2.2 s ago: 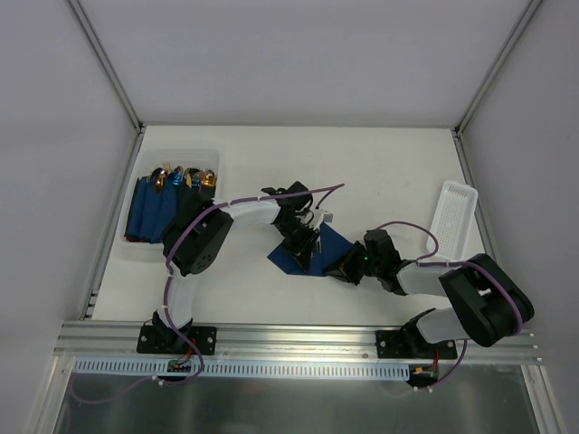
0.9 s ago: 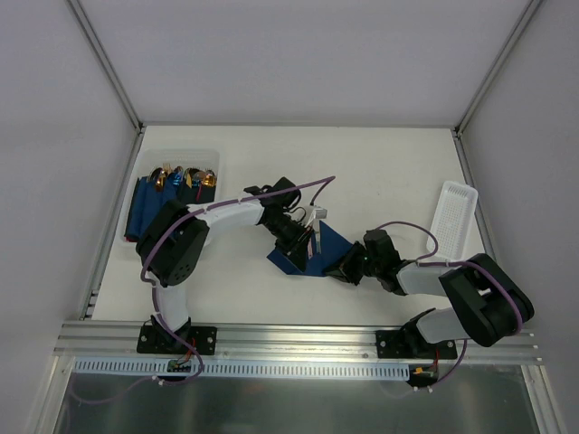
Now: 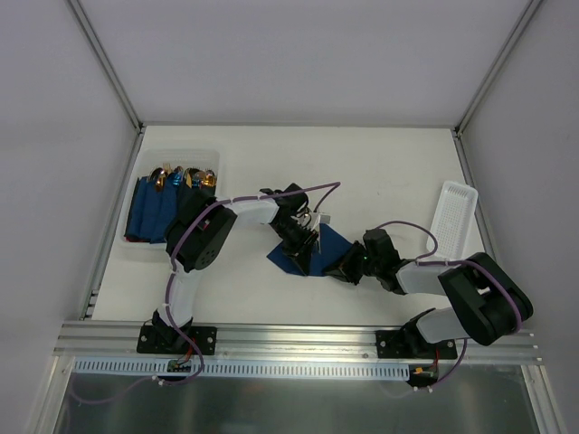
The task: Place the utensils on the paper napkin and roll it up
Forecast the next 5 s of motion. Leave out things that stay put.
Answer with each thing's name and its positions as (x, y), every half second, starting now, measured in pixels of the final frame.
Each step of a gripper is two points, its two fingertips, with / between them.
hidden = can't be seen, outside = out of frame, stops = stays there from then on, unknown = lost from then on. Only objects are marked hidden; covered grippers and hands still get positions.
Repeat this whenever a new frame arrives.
robot's right gripper: (323, 270)/(323, 270) (324, 270)/(324, 270) (323, 270)/(323, 270) (324, 270)/(324, 270) (323, 269)/(324, 269) (325, 268)/(326, 269) (337, 268)/(338, 269) (345, 269)/(347, 270) (332, 267)/(333, 267) (323, 270)/(324, 270) (327, 273)/(327, 273)

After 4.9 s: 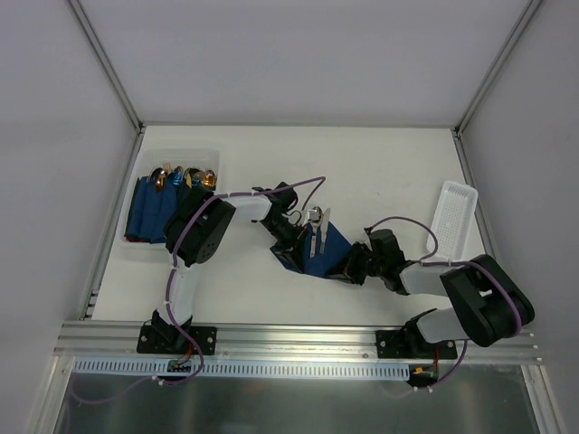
robot's left gripper: (303, 270)/(303, 270) (304, 260)/(305, 260) (313, 253)/(314, 253) (318, 253)/(320, 252) stops
robot's right gripper: (326, 273)/(326, 273) (329, 270)/(330, 270) (330, 266)/(331, 267) (331, 266)/(331, 267) (332, 266)/(332, 266) (332, 265)/(334, 267) (350, 246)/(358, 252) (358, 251)/(368, 259) (341, 237)/(349, 245) (332, 245)/(340, 253) (331, 252)/(337, 257)

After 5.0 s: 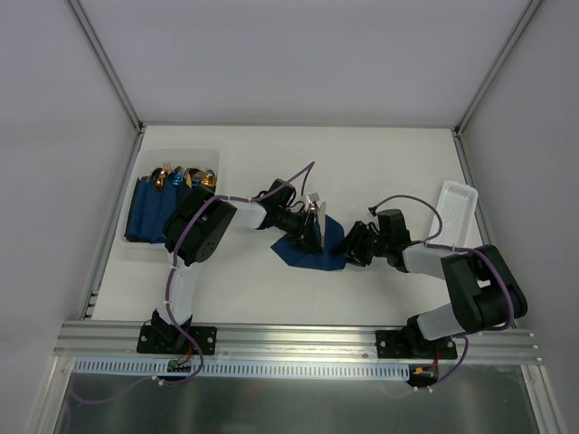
blue paper napkin: (310, 243) (308, 243) (306, 243) (306, 243) (306, 243) (304, 241) (301, 241) stops
robot's left gripper: (320, 252)/(321, 251) (320, 252)/(321, 251) (320, 251)/(321, 251) (316, 247)/(318, 246) (307, 258)/(308, 258) (303, 259)/(304, 258) (303, 259)/(304, 258) (302, 258)/(304, 258) (279, 233)/(282, 233) (298, 207)/(302, 206) (306, 231)/(309, 230)
robot's right gripper: (331, 252)/(337, 257) (325, 246)/(329, 249) (325, 251)/(326, 251) (325, 252)/(325, 252) (325, 251)/(325, 251) (321, 244)/(322, 244) (313, 243)/(314, 243) (306, 244)/(309, 246) (296, 235)/(308, 244) stops

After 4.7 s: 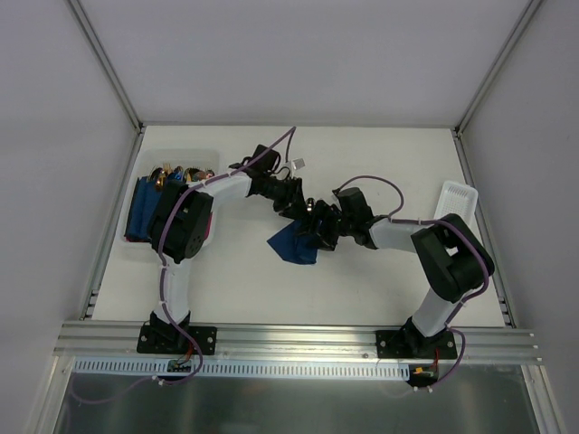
robot's left gripper: (307, 219)/(311, 218) (301, 238)/(303, 238) (297, 244)/(298, 244) (297, 244)/(298, 244) (293, 240)/(295, 240) (297, 213)/(302, 212) (307, 242)/(309, 242) (306, 246)/(306, 246) stops
robot's right gripper: (294, 234)/(306, 244) (294, 237)/(306, 246) (300, 243)/(309, 248) (305, 245)/(306, 245) (303, 256)/(303, 256) (303, 257)/(304, 257) (305, 257)/(305, 257) (308, 253)/(310, 254) (310, 255)/(311, 255) (313, 253)/(315, 254) (311, 226)/(313, 227)

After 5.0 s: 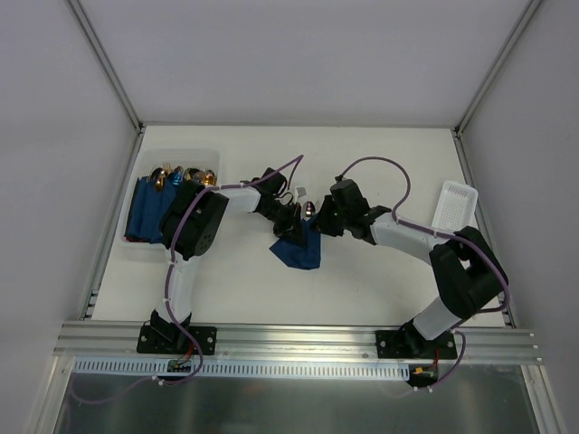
robot's left gripper: (305, 245)/(305, 245) (304, 245)/(305, 245) (304, 245)/(305, 245) (304, 245)/(304, 245) (304, 245)/(304, 245) (302, 243)/(302, 243) (311, 254)/(312, 254) (302, 259)/(302, 259) (297, 256)/(297, 256) (292, 254)/(292, 254) (292, 254)/(292, 254)
robot's right gripper: (311, 227)/(313, 228) (307, 227)/(308, 228) (305, 230)/(305, 230) (301, 227)/(308, 229) (304, 226)/(309, 228) (305, 230)/(308, 231) (305, 229)/(308, 230) (306, 229)/(309, 231) (321, 230)/(325, 232) stops

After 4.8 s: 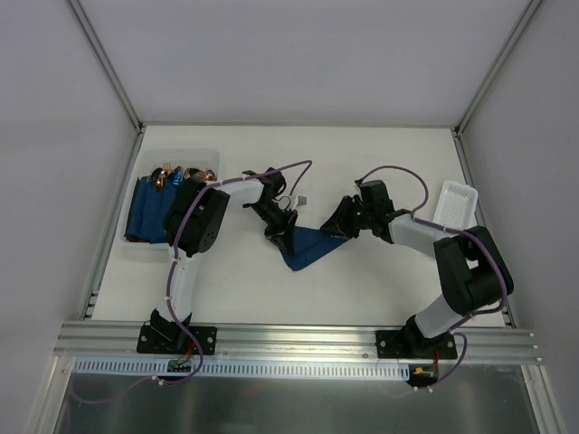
robot's left gripper: (292, 254)/(292, 254) (292, 254)/(292, 254) (291, 252)/(291, 252) (286, 221)/(294, 223) (286, 226)/(297, 232) (281, 223)/(290, 228) (289, 226)/(289, 226) (303, 231)/(303, 231) (309, 245)/(309, 245) (307, 263)/(307, 263) (307, 262)/(307, 262)
robot's right gripper: (322, 228)/(325, 231) (318, 235)/(320, 238) (317, 237)/(318, 238) (318, 237)/(318, 238) (318, 237)/(318, 237) (318, 238)/(318, 238) (318, 238)/(318, 238) (319, 239)/(319, 239) (319, 239)/(319, 239) (321, 241)/(321, 241) (326, 242)/(327, 243)

